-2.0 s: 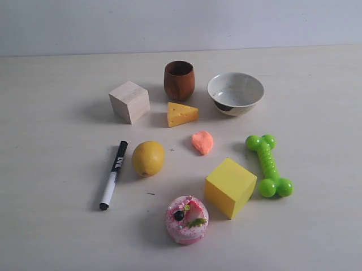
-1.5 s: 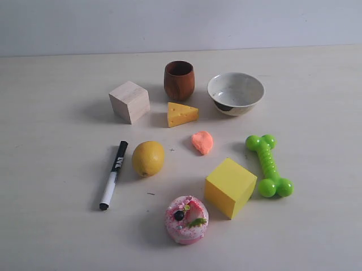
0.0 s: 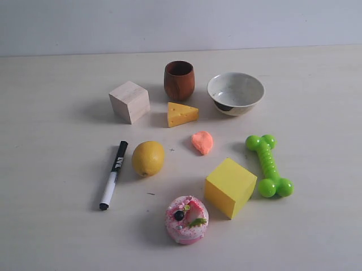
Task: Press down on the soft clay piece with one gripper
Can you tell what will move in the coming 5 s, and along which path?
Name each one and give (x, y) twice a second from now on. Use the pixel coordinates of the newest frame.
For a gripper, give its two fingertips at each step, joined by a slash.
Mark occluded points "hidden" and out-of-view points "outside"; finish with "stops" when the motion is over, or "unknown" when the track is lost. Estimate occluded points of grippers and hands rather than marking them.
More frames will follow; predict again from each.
robot's right gripper: outside outside outside outside (228, 32)/(228, 32) (214, 60)/(214, 60) (208, 54)/(208, 54) (242, 72)/(242, 72) (208, 59)/(208, 59) (203, 95)/(204, 95) (211, 115)/(212, 115)

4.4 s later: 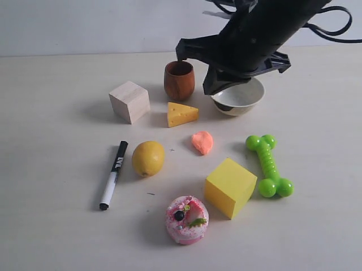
robot's right gripper: (206, 91)/(206, 91) (211, 107)/(211, 107) (203, 123)/(203, 123) (193, 107)/(193, 107) (194, 108)/(195, 108) (199, 126)/(199, 126) (205, 128)/(205, 128) (206, 138)/(206, 138) (203, 138)/(203, 138) (203, 135)/(203, 135) (203, 138)/(203, 138)

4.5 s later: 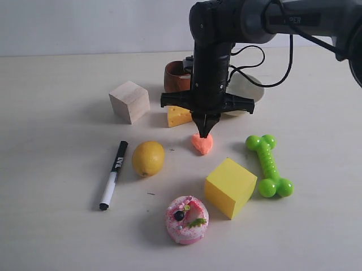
robot's right gripper: (203, 135)/(203, 135) (203, 138)/(203, 138) (202, 141)/(202, 141) (203, 143)/(203, 143) (202, 143)/(202, 143) (202, 146)/(203, 146) stops

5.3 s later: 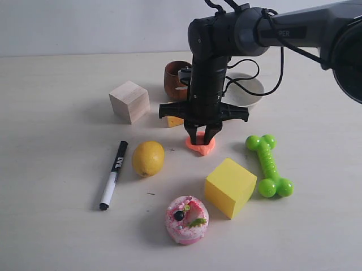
salmon pink clay piece: (201, 143) (201, 143) (200, 135) (199, 140) stops
robot's right gripper: (193, 144)/(207, 144) (193, 142)/(206, 143) (192, 135)/(205, 136) (198, 135)/(200, 135) (197, 134)/(199, 134) (203, 79)/(204, 79) (234, 68)/(234, 68) outside outside outside outside

